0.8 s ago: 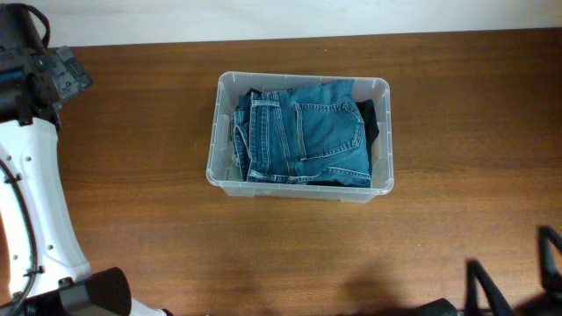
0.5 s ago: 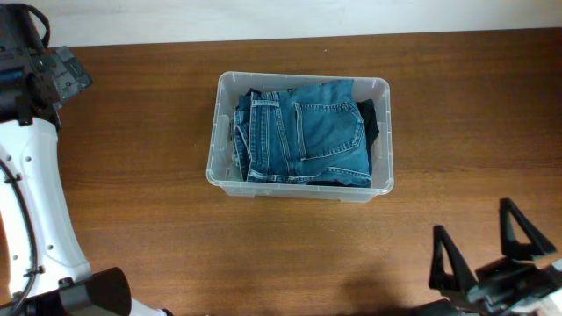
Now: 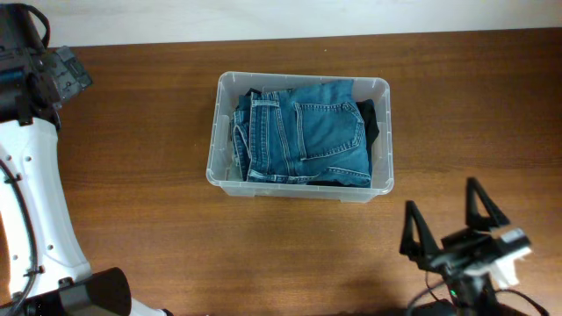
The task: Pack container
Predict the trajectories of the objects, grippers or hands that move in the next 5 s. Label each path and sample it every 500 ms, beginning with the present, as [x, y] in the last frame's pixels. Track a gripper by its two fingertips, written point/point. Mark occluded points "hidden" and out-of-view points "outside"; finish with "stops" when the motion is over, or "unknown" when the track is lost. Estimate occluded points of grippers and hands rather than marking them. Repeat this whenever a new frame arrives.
robot's left gripper: [16, 108]/[67, 77] [17, 108]/[67, 77] [17, 108]/[67, 77] [17, 108]/[67, 77] [17, 108]/[67, 77] [17, 108]/[67, 77] [44, 95]/[98, 69] [66, 136]/[132, 115] [92, 246]/[148, 227] [131, 198]/[178, 188] [150, 194]/[194, 191]
robot's right gripper: [407, 198]/[462, 178] [378, 190]/[424, 175] [374, 194]/[420, 181] [379, 195]/[423, 185] stops

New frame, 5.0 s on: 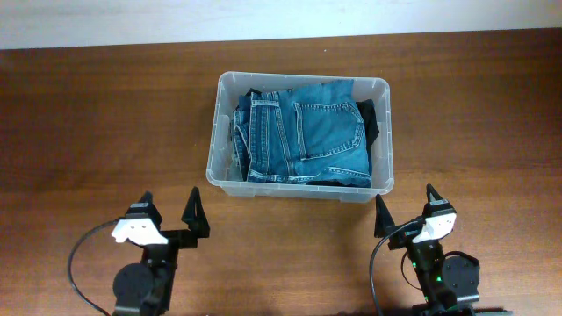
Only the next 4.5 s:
robot's left gripper: [150, 194]/[194, 191] [150, 204]/[192, 199] stops

